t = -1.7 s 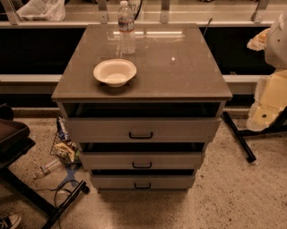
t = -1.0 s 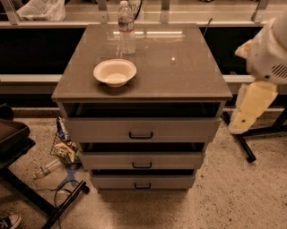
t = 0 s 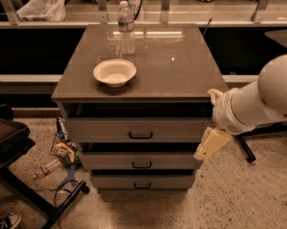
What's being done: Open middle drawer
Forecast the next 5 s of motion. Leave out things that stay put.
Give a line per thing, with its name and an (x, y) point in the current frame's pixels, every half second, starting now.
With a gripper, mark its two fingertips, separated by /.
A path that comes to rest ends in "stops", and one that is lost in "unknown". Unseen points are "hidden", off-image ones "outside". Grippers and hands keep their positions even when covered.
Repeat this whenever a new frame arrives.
robot gripper with tan fingers: (209, 92)/(198, 157) (203, 105)/(191, 167) (196, 118)/(183, 177) (189, 129)/(176, 184) (185, 136)/(172, 188) (182, 142)/(170, 191) (178, 146)/(166, 193) (173, 149)/(162, 193) (169, 147)/(158, 189) (167, 145)/(156, 185) (166, 145)/(156, 181)

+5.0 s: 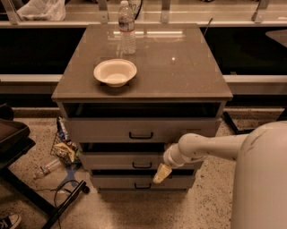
robot gripper with tan fingers: (166, 145)/(156, 181) (170, 145)/(159, 182) (172, 146)/(162, 177) (172, 149)/(164, 171) (172, 149)/(165, 168) (171, 150)/(166, 166) (171, 150)/(166, 165) (171, 150)/(166, 165) (171, 150)/(166, 165) (171, 150)/(166, 165) (172, 149)/(165, 170)

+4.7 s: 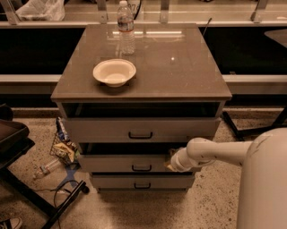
gray drawer with black handle: (141, 159) (141, 159) (141, 159) (141, 159) (141, 159) (141, 159) (141, 159) (141, 162) (142, 169) stops
robot gripper with tan fingers: (171, 150)/(166, 165) (172, 149)/(164, 173) (173, 148)/(163, 180) (173, 147)/(161, 186) (174, 147)/(162, 184) (176, 147)/(164, 184) (176, 151)/(165, 182) (174, 157)/(168, 176) (173, 170)/(170, 180) (172, 172)/(170, 181) (172, 173)/(171, 182)

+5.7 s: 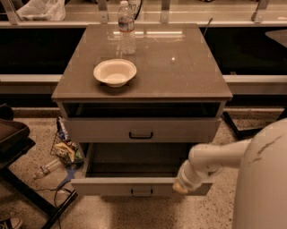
gray drawer with black handle: (141, 172) (141, 172) (141, 172) (141, 172) (141, 172) (141, 172) (141, 172) (141, 176) (141, 179) (141, 182) (141, 182)
robot gripper with tan fingers: (176, 182)/(175, 188) (177, 184)/(177, 190) (181, 188)/(180, 195) (178, 170)/(178, 176) (176, 165)/(176, 170) (175, 166)/(174, 171) (174, 170)/(174, 176) (175, 177)/(175, 182) (176, 183)/(176, 188) (176, 190)/(176, 196) (176, 191)/(177, 196)

